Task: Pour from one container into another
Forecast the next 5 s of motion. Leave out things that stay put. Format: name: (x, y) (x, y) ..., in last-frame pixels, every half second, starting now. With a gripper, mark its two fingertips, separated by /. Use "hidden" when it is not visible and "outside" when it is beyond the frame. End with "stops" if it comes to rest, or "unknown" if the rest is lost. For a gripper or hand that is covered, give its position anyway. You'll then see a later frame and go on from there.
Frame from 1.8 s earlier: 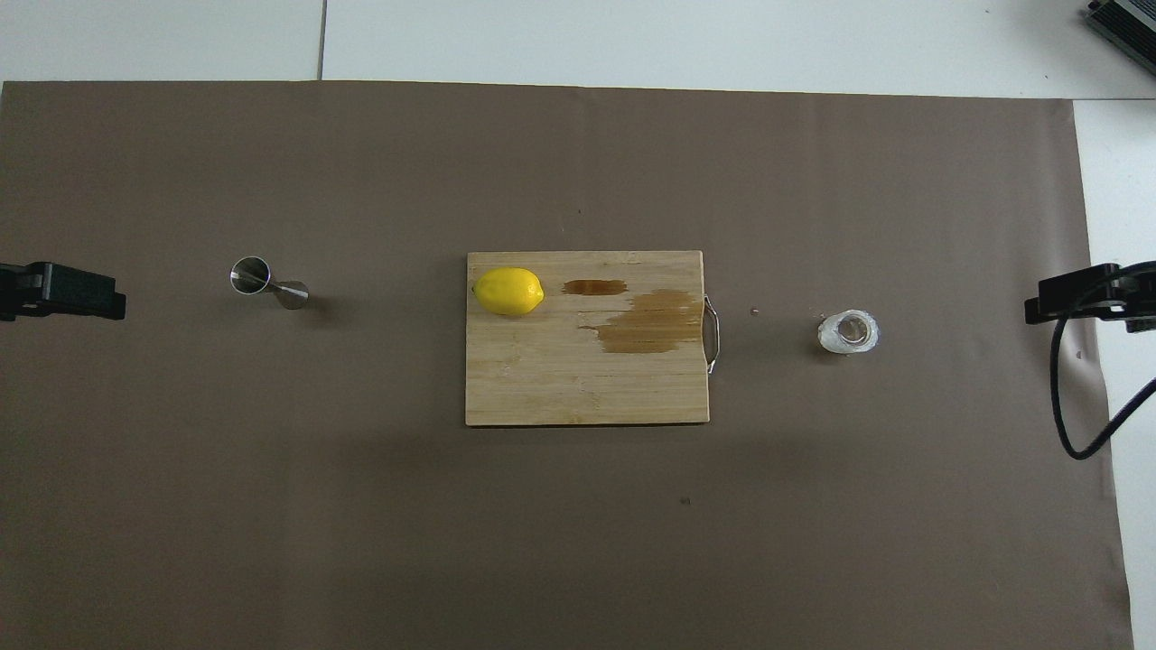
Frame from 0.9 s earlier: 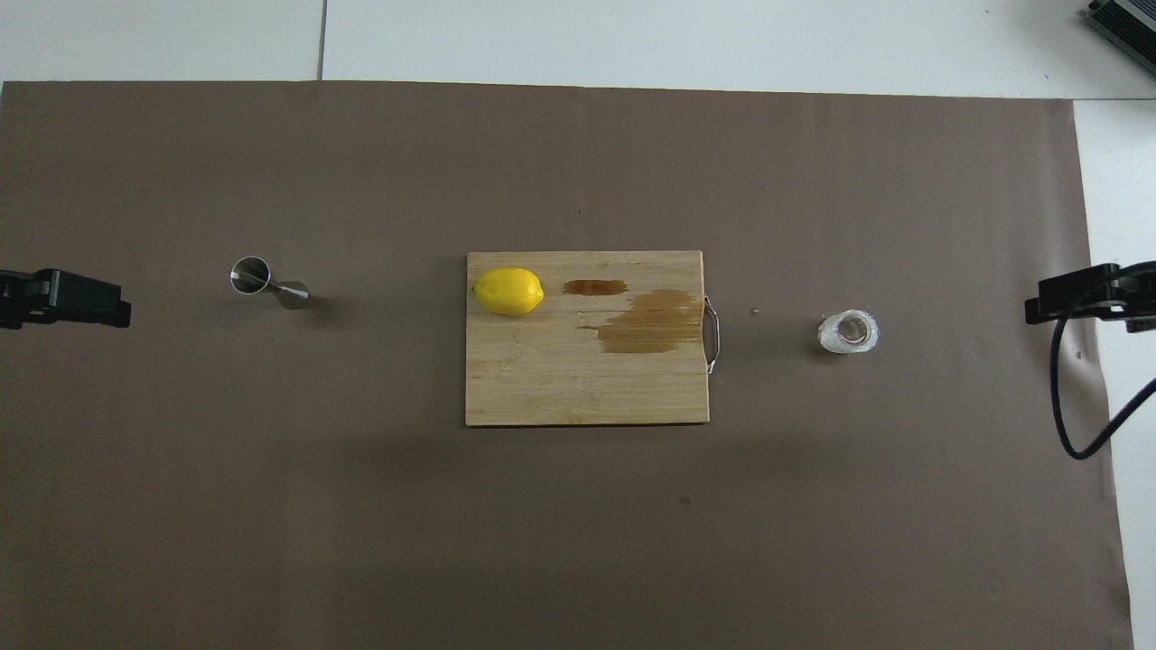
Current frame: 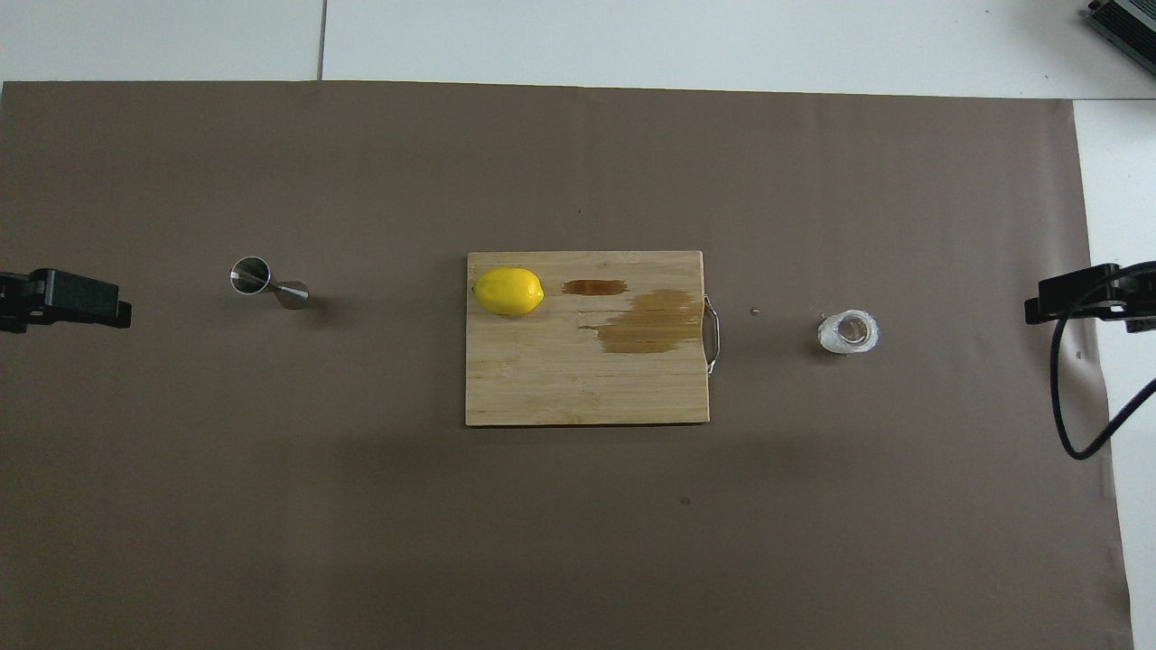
robot's left gripper: (152, 317)/(71, 342) (216, 301)/(165, 361) (248, 324)/(206, 395) (269, 312)/(228, 383) (269, 328)/(217, 396) (256, 315)/(206, 385) (242, 253)/(208, 327) (228, 219)/(207, 293) (220, 215)/(203, 288) (232, 228)/(214, 297) (250, 245)/(228, 310)

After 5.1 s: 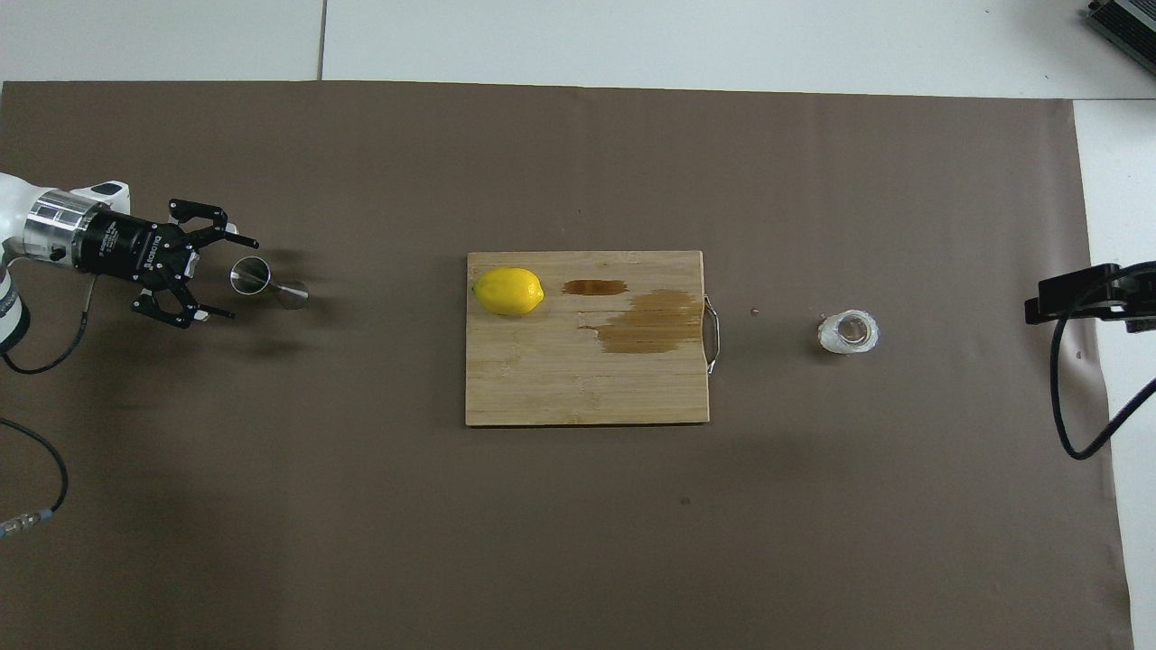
steel jigger: (266, 282) (266, 282) (266, 282) (266, 282) (266, 282) (266, 282) (266, 282) (265, 283) (266, 282) (289, 269) (351, 254)
robot's left gripper: (253, 247)/(231, 312) (267, 257)/(243, 321) (270, 260)/(245, 324) (268, 261)/(242, 325) (268, 262)/(244, 324) (269, 259)/(248, 316) (271, 258)/(253, 311) (270, 269)/(259, 301) (269, 267)/(259, 299) (296, 253)/(284, 287) (354, 240)/(340, 276)

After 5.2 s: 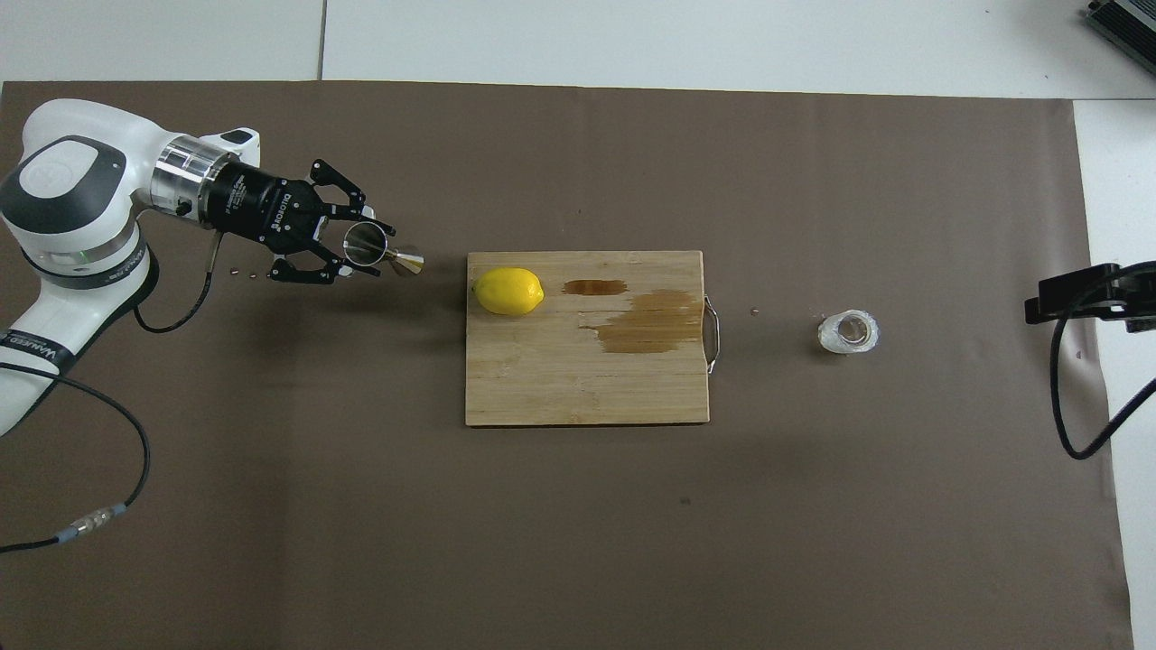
steel jigger: (379, 249) (450, 246) (509, 246) (600, 273) (646, 312) (636, 332) (622, 329) (616, 330) (616, 340) stops
robot's left gripper: (388, 232)/(375, 269) (475, 227)/(462, 265) (568, 230)/(558, 268) (625, 257)/(617, 293) (660, 297)/(655, 332) (644, 317)/(639, 352) (629, 307)/(630, 342) (622, 309)/(627, 343) (622, 319)/(627, 353) (615, 310)/(623, 363) (608, 300)/(617, 368)

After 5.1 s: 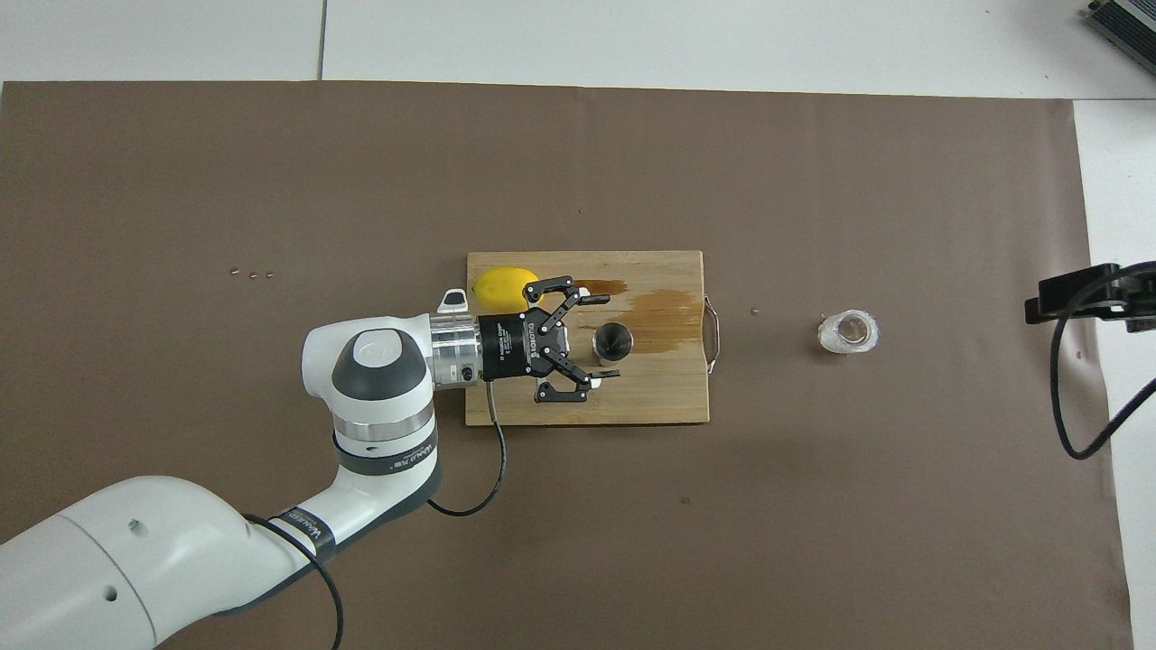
small clear glass: (847, 332) (847, 332) (847, 332) (847, 332) (847, 332) (847, 332) (847, 332) (847, 333) (834, 329) (785, 310) (713, 309)
robot's left gripper: (605, 297)/(615, 366) (594, 275)/(605, 348) (576, 246)/(587, 329) (537, 262)/(530, 348) (481, 273)/(445, 343) (428, 290)/(364, 337) (326, 291)/(247, 310) (212, 317)/(116, 328) (133, 335)/(23, 344) (149, 342)/(41, 350) (141, 345)/(33, 354)
robot's right gripper: (1129, 319)/(1033, 312) (1125, 331)/(1032, 334) (1095, 302)/(1038, 363) (1034, 299)/(1022, 377) (923, 295)/(924, 363) (870, 298)/(872, 361) (843, 306)/(845, 366) (836, 311)/(838, 362) (829, 318)/(830, 351) (770, 295)/(770, 330) (704, 295)/(702, 332)

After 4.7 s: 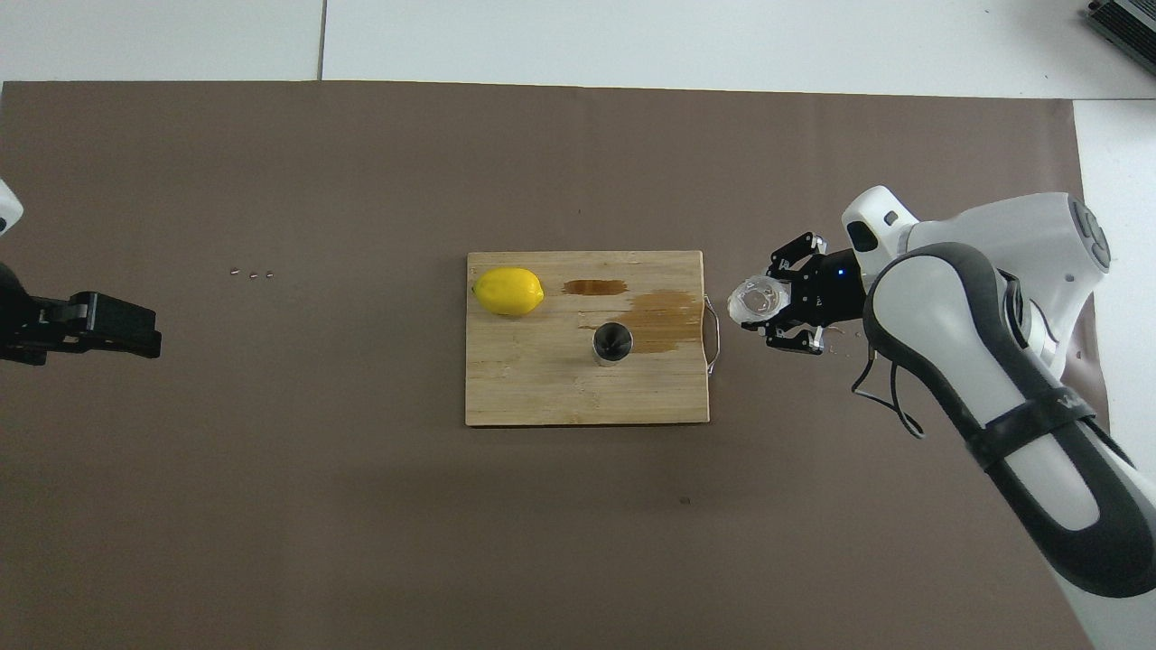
small clear glass: (757, 300) (684, 314) (660, 329) (649, 336) (647, 338) (644, 340) (641, 341) (638, 336) (638, 329) (646, 314) (725, 302)
robot's left gripper: (147, 343)/(39, 351) (144, 358)/(36, 366) (142, 351)/(35, 354) (147, 337)/(43, 338) (138, 310)/(37, 314) (138, 311)/(36, 314) (133, 313)/(29, 317) (135, 397)/(31, 401) (132, 412)/(27, 416) (129, 344)/(25, 348) (122, 313)/(18, 317)
robot's right gripper: (744, 288)/(743, 324) (683, 302)/(680, 341) (671, 315)/(667, 354) (664, 319)/(662, 358) (663, 320)/(662, 359) (663, 320)/(662, 359) (655, 321)/(655, 360) (654, 314)/(653, 353) (654, 312)/(652, 351) (654, 297)/(650, 336) (709, 270)/(707, 309)

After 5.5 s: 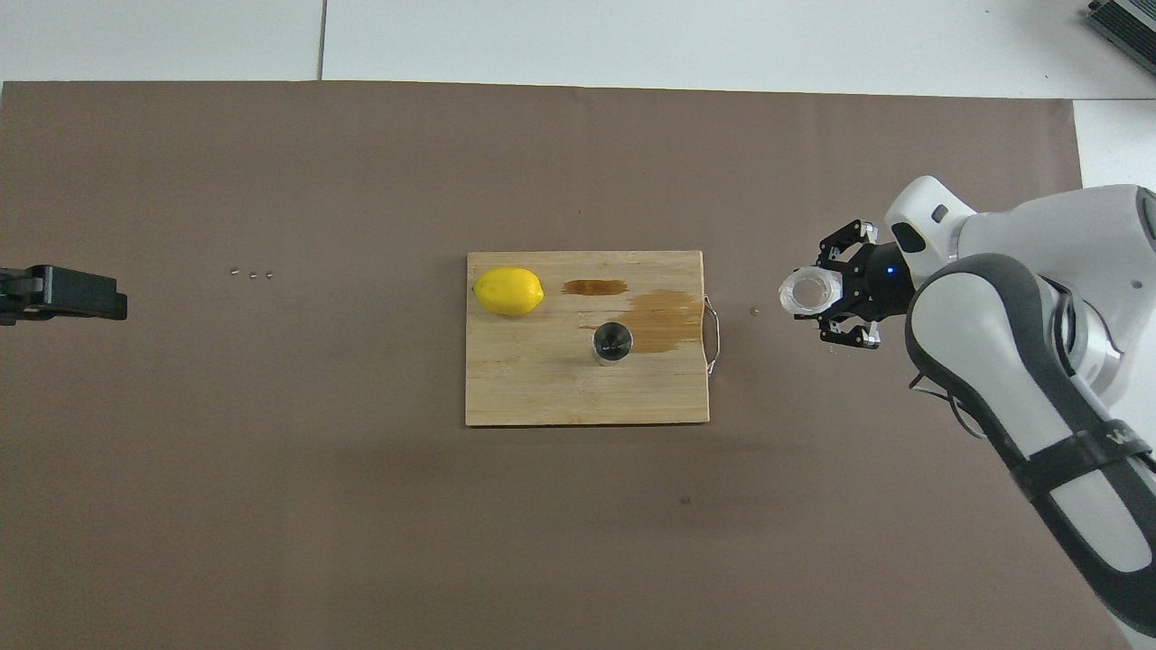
small clear glass: (809, 291) (858, 338) stops
robot's right gripper: (803, 278)/(803, 316) (844, 322)/(845, 358) (836, 328)/(837, 361) (840, 315)/(841, 369) (852, 303)/(850, 368) (871, 311)/(855, 373) (899, 330)/(861, 377) (968, 362)/(898, 386) (1086, 346)/(991, 349) (1149, 326)/(1049, 322) (1145, 325)/(1046, 321)

